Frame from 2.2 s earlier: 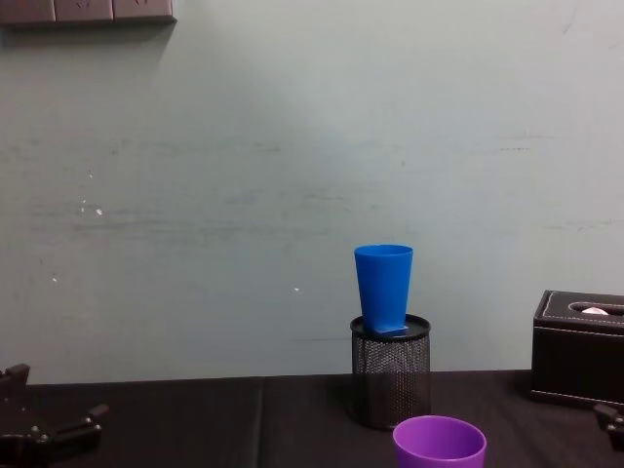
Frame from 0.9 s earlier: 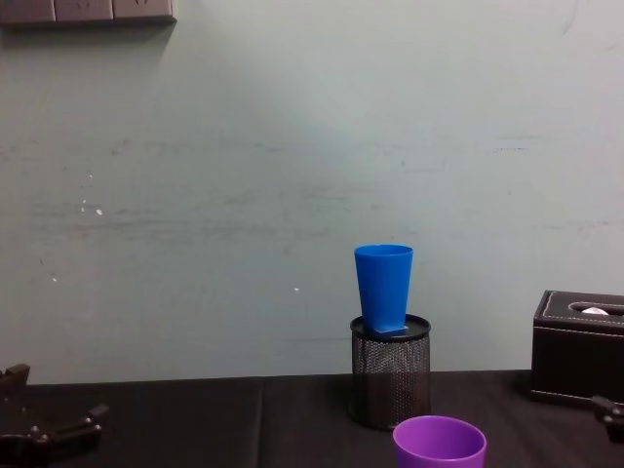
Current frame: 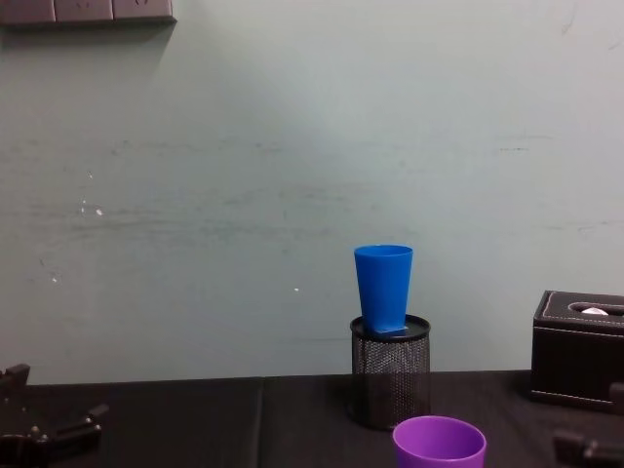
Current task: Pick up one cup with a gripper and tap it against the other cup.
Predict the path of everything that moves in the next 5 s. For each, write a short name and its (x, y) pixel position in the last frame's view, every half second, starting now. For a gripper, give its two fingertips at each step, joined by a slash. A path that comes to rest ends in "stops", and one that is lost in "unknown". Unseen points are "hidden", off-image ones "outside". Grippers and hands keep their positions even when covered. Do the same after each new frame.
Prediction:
purple plastic cup: (440, 454) (440, 454) (440, 454) (439, 454) (434, 453) (430, 452) (434, 396) (439, 325) (438, 311) (437, 298) (437, 295)
robot's right gripper: (556, 448)/(610, 400) outside/(538, 458) outside/(499, 450) outside/(470, 443) outside/(456, 436) outside/(449, 440) (411, 413)/(451, 386) (418, 301)/(456, 282) (417, 271)/(454, 255) stops

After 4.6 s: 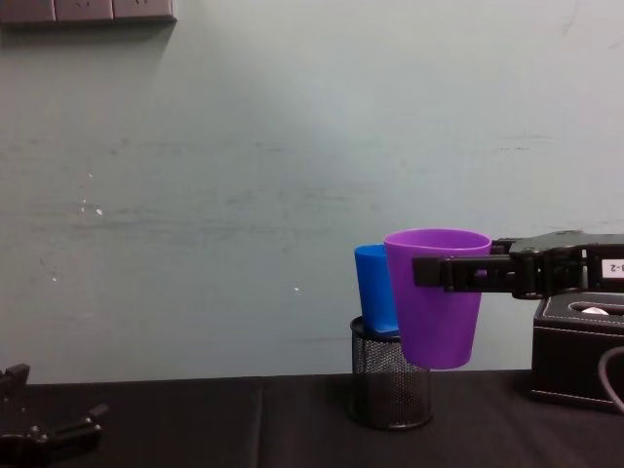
purple plastic cup: (437, 295) (437, 295) (438, 295) (437, 297) (432, 302) (420, 306) (410, 301) (403, 298) stops
robot's right gripper: (416, 271)/(454, 255) (417, 271)/(454, 255) (417, 272)/(454, 255) (417, 272)/(454, 255) (413, 284)/(450, 266) (395, 281)/(434, 266) (387, 282)/(426, 271) (382, 277)/(422, 267) stops

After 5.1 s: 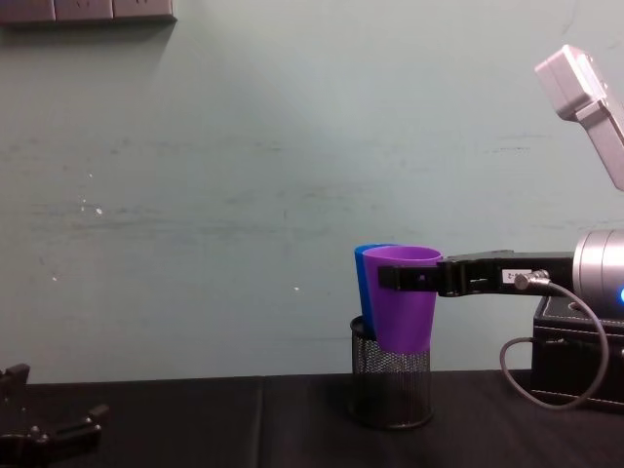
purple plastic cup: (403, 296) (403, 297) (403, 299) (401, 298) (395, 289) (391, 279) (388, 274) (387, 271) stops
robot's right gripper: (382, 276)/(422, 267) (382, 276)/(422, 267) (382, 276)/(422, 267) (381, 277)/(421, 271) (373, 266)/(412, 261) (373, 256)/(411, 251) (370, 252)/(409, 248) (370, 249)/(408, 245) stops

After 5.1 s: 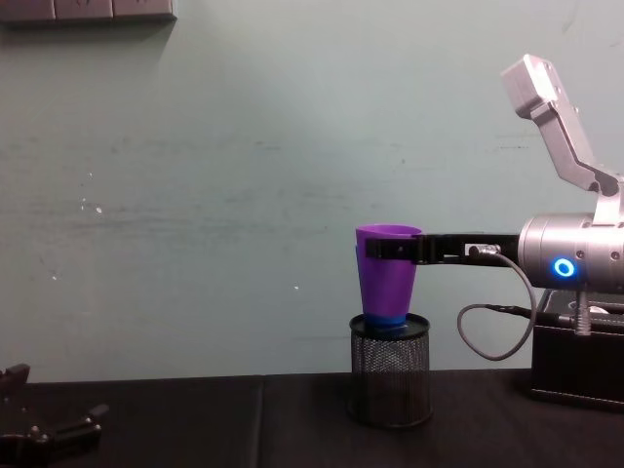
purple plastic cup: (388, 269) (388, 269) (388, 270) (388, 270) (383, 262) (381, 274) (384, 316) (386, 326) stops
robot's right gripper: (369, 247)/(407, 243) (370, 248)/(408, 244) (370, 248)/(408, 244) (370, 248)/(408, 244) (368, 232)/(405, 227) (364, 250)/(401, 241) (364, 297)/(401, 286) stops

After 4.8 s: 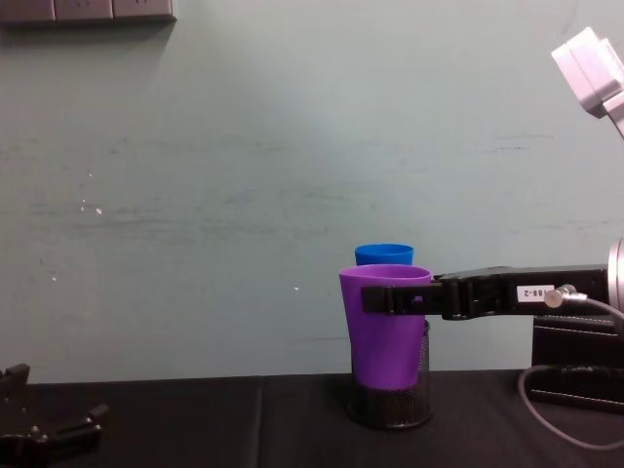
purple plastic cup: (385, 324) (385, 324) (400, 351) (422, 388) (445, 428) (449, 438) (451, 444) (453, 448) (453, 451) stops
robot's right gripper: (365, 300)/(403, 288) (365, 300)/(403, 288) (372, 323)/(409, 308) (406, 377)/(443, 349) (423, 432)/(461, 401) (429, 437)/(467, 409) (430, 450)/(469, 423) (430, 460)/(468, 431) (433, 465)/(471, 438) (432, 464)/(471, 436) outside/(479, 432)

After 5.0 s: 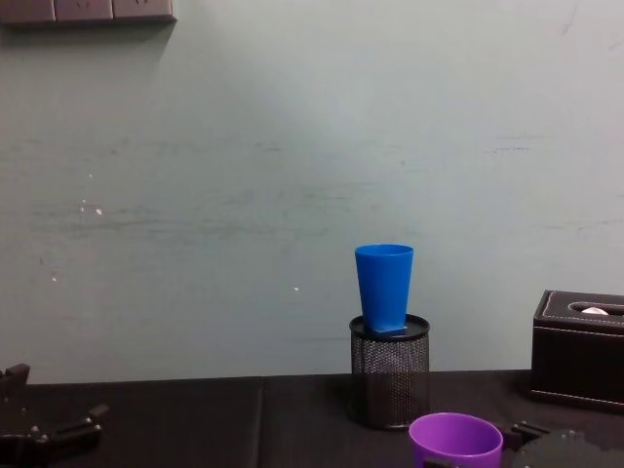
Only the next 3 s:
robot's right gripper: outside/(479, 432) (426, 434)/(479, 397) (517, 331)/(588, 314) (591, 402)/outside (592, 399)/outside stops

